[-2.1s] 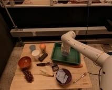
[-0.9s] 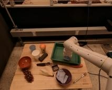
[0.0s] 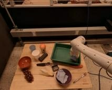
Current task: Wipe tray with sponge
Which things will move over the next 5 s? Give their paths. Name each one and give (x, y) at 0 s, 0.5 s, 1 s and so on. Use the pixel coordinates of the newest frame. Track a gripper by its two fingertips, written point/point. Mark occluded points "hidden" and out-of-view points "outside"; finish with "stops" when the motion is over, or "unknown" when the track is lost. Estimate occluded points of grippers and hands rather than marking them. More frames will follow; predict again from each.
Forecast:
blue-gray sponge: (74, 58) (70, 56) (66, 53) (61, 54) (59, 57) (65, 58) (70, 58) (70, 55) (65, 55) (60, 56) (62, 59)
robot's right gripper: (74, 56)/(71, 55) (71, 52)/(67, 51) (66, 51)/(63, 51) (60, 52)/(57, 52) (60, 55)/(57, 54) (65, 57)/(61, 57) (71, 56)/(67, 55) (71, 53)/(68, 52) (65, 52)/(62, 52) (60, 54)/(56, 54) (62, 57)/(59, 57)

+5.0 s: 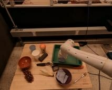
blue-gray sponge: (62, 59) (70, 60) (71, 57) (66, 54) (62, 55) (60, 57) (63, 59) (67, 58) (70, 56) (67, 56) (63, 56)
robot's right gripper: (62, 57)/(59, 57) (70, 58)/(67, 57) (71, 55)/(68, 54) (67, 52)/(63, 51) (62, 53)/(59, 52) (59, 55)/(56, 54) (64, 57)/(61, 56) (68, 57)/(65, 56) (70, 55)/(67, 54) (68, 53)/(65, 52) (62, 54)/(59, 53)

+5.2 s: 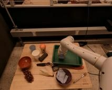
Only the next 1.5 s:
blue-gray sponge: (62, 56) (63, 59) (66, 60) (69, 58)
robot's right gripper: (61, 55)/(58, 54) (62, 57)/(59, 57) (66, 58)/(63, 57) (69, 57)/(65, 56)

